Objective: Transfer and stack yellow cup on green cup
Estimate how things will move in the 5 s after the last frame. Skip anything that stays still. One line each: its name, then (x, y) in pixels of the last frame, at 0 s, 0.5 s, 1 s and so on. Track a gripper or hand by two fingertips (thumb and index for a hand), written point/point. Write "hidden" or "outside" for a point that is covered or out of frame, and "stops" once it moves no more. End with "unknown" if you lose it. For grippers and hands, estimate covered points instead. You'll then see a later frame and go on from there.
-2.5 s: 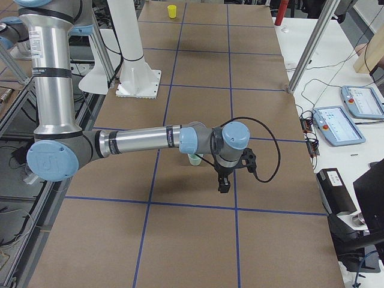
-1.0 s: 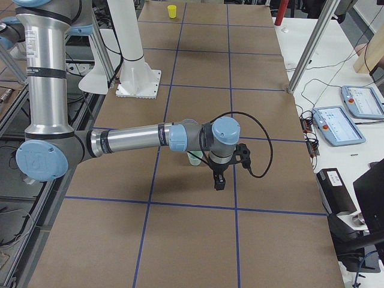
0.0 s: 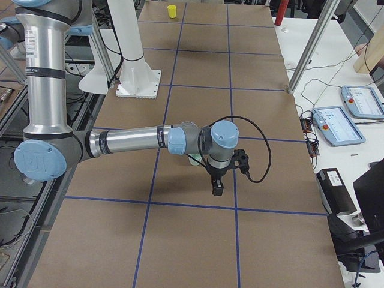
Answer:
robot's left gripper: outside outside/(215, 2) (208, 4)/(213, 9) (202, 4)/(209, 8) (198, 8)/(207, 11) (188, 7)/(198, 11) (180, 12)/(189, 13) (174, 15)/(183, 15) (171, 14)/(181, 14) (169, 14)/(179, 14) (168, 14)/(177, 14)
robot's right gripper: (211, 173)/(215, 193) (211, 172)/(215, 192) (211, 172)/(215, 192) (211, 170)/(216, 190) (211, 170)/(217, 189) (212, 166)/(218, 185) (208, 164)/(213, 184) (205, 164)/(211, 183) stops

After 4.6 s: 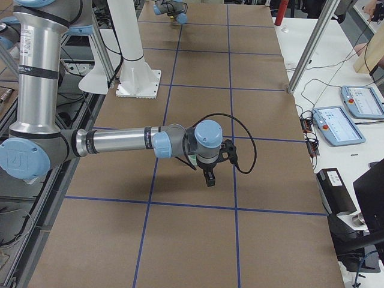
yellow cup: hidden hidden hidden hidden hidden hidden hidden (202, 5) (223, 9) (235, 17) (234, 32)
robot's left gripper: (169, 14)/(178, 13) (168, 14)/(177, 14) (167, 14)/(176, 14) (167, 14)/(175, 14) (166, 12)/(173, 12) (166, 6)/(173, 7) (175, 3)/(182, 6) (198, 10)/(204, 14) (221, 12)/(227, 18) (233, 18)/(238, 25) (239, 31)/(239, 38)
robot's right gripper: (203, 162)/(209, 182) (202, 163)/(208, 182) (201, 163)/(206, 183) (201, 163)/(206, 183) (201, 163)/(206, 182) (201, 161)/(206, 181) (202, 160)/(207, 180) (202, 159)/(207, 179) (202, 160)/(205, 180) (203, 161)/(206, 182) (212, 152)/(214, 172)

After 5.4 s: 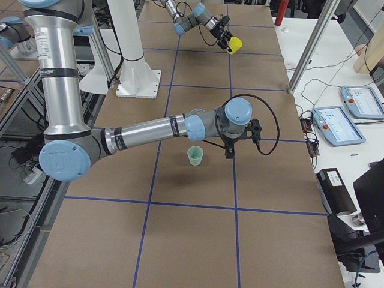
robot's left gripper: (235, 45)/(231, 51) (233, 50)/(229, 55) (231, 51)/(224, 57) (224, 55)/(215, 58) (220, 56)/(211, 58) (218, 57)/(208, 59) (216, 58)/(206, 60) stops
robot's right gripper: (226, 136)/(227, 155) (235, 111)/(234, 129) (237, 101)/(238, 118) (231, 86)/(235, 102) (223, 72)/(227, 86) (215, 62)/(219, 76) (213, 59)/(216, 73) (214, 57)/(216, 71) (213, 55)/(214, 68) (209, 55)/(210, 68) (207, 56)/(207, 67)

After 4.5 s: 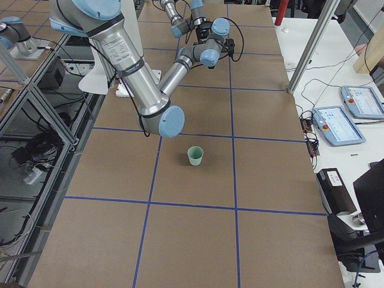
yellow cup: hidden hidden hidden hidden hidden hidden hidden (231, 71) (222, 96) (213, 123) (208, 130)
hand on the left: outside outside (16, 209)/(19, 212) (27, 193)/(29, 197) (36, 184)/(37, 188) (43, 180)/(44, 184) (50, 175)/(51, 179) (56, 170)/(57, 174) outside outside outside
robot's left gripper: (213, 58)/(203, 60) (213, 58)/(203, 60) (212, 58)/(202, 59) (212, 58)/(202, 59) (212, 54)/(202, 55) (213, 54)/(202, 56) (214, 54)/(202, 56) (218, 53)/(205, 57) (225, 55)/(215, 60) (235, 54)/(228, 59) (237, 51)/(230, 57)
robot's right gripper: (209, 55)/(210, 68) (207, 56)/(207, 67) (207, 57)/(207, 65) (206, 59)/(206, 61) (208, 58)/(207, 59) (209, 57)/(209, 58) (214, 59)/(214, 60) (226, 75)/(226, 76) (224, 105)/(224, 106) (209, 129)/(209, 130) (200, 139)/(199, 140)

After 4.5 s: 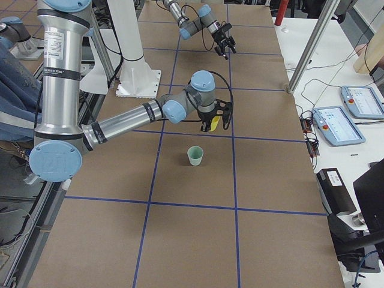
yellow cup: (213, 123) (208, 130) (203, 136) (200, 141) (199, 146) (198, 148) (198, 149) (196, 152) stops
hand on the left: outside outside outside outside outside outside (73, 103)/(73, 107) (76, 89)/(76, 93) (80, 77)/(80, 82) (83, 78)/(84, 86) (88, 76)/(89, 84)
hand on the right: outside outside (80, 82)/(82, 86) (85, 83)/(87, 87) (89, 85)/(91, 89) (86, 90)/(89, 94) (83, 96)/(86, 99) (86, 80)/(89, 83) (90, 69)/(93, 72) (93, 78)/(96, 83) (96, 81)/(98, 85)
robot's left gripper: (235, 54)/(228, 60) (237, 51)/(230, 57) (236, 51)/(230, 57) (236, 51)/(229, 57) (235, 51)/(229, 57) (235, 51)/(229, 57) (235, 51)/(229, 56) (235, 51)/(229, 56) (237, 46)/(231, 51) (241, 26)/(237, 32) (234, 14)/(231, 19)
robot's right gripper: (209, 129)/(209, 130) (200, 139)/(199, 139) (198, 143)/(198, 144) (196, 148)/(195, 149) (195, 151)/(195, 152) (195, 153)/(195, 154) (195, 154)/(195, 155) (195, 153)/(194, 158) (200, 141)/(195, 156) (208, 140)/(204, 157) (218, 151)/(217, 168)

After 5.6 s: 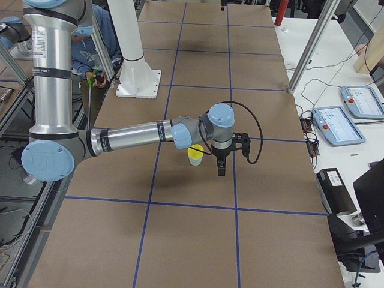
hand on the left: (94, 74)/(95, 80) (92, 67)/(94, 73) (90, 59)/(93, 66) (92, 59)/(94, 66) (95, 61)/(96, 67) (96, 63)/(96, 69) (96, 65)/(95, 71) (96, 67)/(94, 74) (95, 69)/(93, 75) (94, 71)/(91, 77) (93, 73)/(90, 78)
hand on the right: (100, 80)/(99, 86) (93, 83)/(93, 89) (87, 86)/(87, 92) (86, 85)/(87, 91) (87, 83)/(87, 89) (88, 82)/(89, 88) (89, 83)/(92, 89) (91, 85)/(94, 91) (89, 75)/(92, 81) (86, 59)/(87, 63) (82, 43)/(82, 46)
robot's left gripper: (225, 8)/(223, 13) (221, 8)/(219, 12) (215, 5)/(214, 10) (217, 5)/(217, 10) (220, 5)/(218, 10) (221, 1)/(218, 6) stops
robot's right gripper: (221, 156)/(221, 174) (220, 164)/(221, 182) (220, 166)/(221, 185) (220, 167)/(221, 186) (219, 168)/(220, 187) (218, 171)/(219, 190) (219, 171)/(217, 191) (220, 171)/(218, 191) (220, 172)/(218, 191) (220, 172)/(218, 191) (220, 169)/(219, 188)

